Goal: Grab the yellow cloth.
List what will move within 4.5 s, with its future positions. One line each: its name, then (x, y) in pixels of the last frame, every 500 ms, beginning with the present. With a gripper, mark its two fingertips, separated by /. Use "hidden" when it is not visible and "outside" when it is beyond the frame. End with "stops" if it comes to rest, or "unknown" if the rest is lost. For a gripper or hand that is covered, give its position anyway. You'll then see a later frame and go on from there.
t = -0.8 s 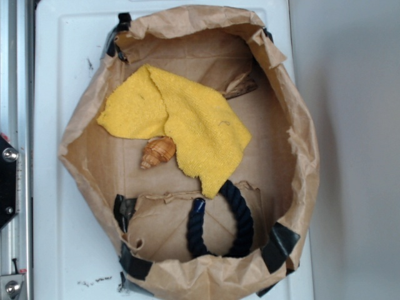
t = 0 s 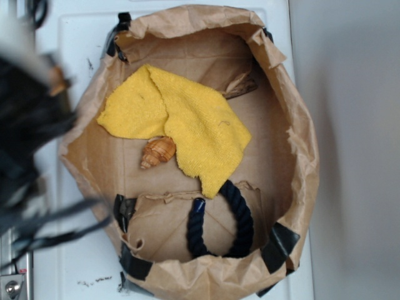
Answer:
orange spiral seashell: (158, 152) (158, 152) (158, 152) (158, 152) (158, 152) (156, 152) (144, 145) (134, 137) stops
black robot gripper: outside outside (149, 130)/(182, 70) (165, 127)/(198, 68) (194, 146)/(225, 83) (187, 159)/(220, 95) (174, 154)/(206, 96) (169, 147)/(198, 97) (179, 134)/(193, 111) (179, 128)/(186, 116)

